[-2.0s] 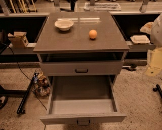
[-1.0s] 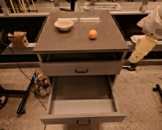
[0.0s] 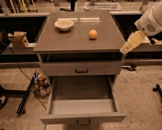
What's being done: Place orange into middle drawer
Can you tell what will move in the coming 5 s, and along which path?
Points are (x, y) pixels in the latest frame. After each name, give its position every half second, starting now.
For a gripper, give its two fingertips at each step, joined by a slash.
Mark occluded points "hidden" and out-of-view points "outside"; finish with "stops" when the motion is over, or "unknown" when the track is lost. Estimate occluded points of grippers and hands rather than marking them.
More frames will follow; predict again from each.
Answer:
robot gripper with pale yellow fingers: (122, 52)/(125, 44) (115, 45)/(119, 39) (106, 43)/(110, 37) (104, 42)/(108, 36) (101, 42)/(106, 36) (96, 40)/(101, 35) (88, 40)/(95, 33) (86, 40)/(93, 32) (85, 39)/(92, 31) (86, 37)/(93, 30) (87, 37)/(93, 31)

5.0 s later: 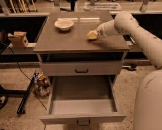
orange: (93, 34) (97, 34) (101, 34) (101, 38) (101, 41) (102, 53) (103, 63) (100, 73) (98, 80) (96, 85) (93, 89)
robot gripper with pale yellow fingers: (87, 37)/(93, 31) (91, 37)/(96, 31) (95, 38)/(99, 32) (95, 41)/(99, 35) (95, 45)/(99, 38) (97, 58)/(100, 49) (97, 68)/(101, 59) (95, 77)/(99, 69) (93, 83)/(97, 76) (91, 88)/(96, 81) (89, 92)/(93, 85)

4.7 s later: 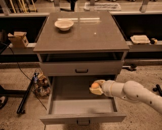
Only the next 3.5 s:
orange: (95, 87) (93, 91) (90, 95) (88, 97) (89, 98) (90, 98) (88, 94) (86, 89)
robot gripper with pale yellow fingers: (90, 89)/(95, 82) (88, 93)/(92, 86) (85, 97)/(90, 91) (84, 100)/(89, 94) (85, 101)/(90, 94) (86, 100)/(92, 93) (86, 103)/(97, 90) (87, 104)/(101, 88)

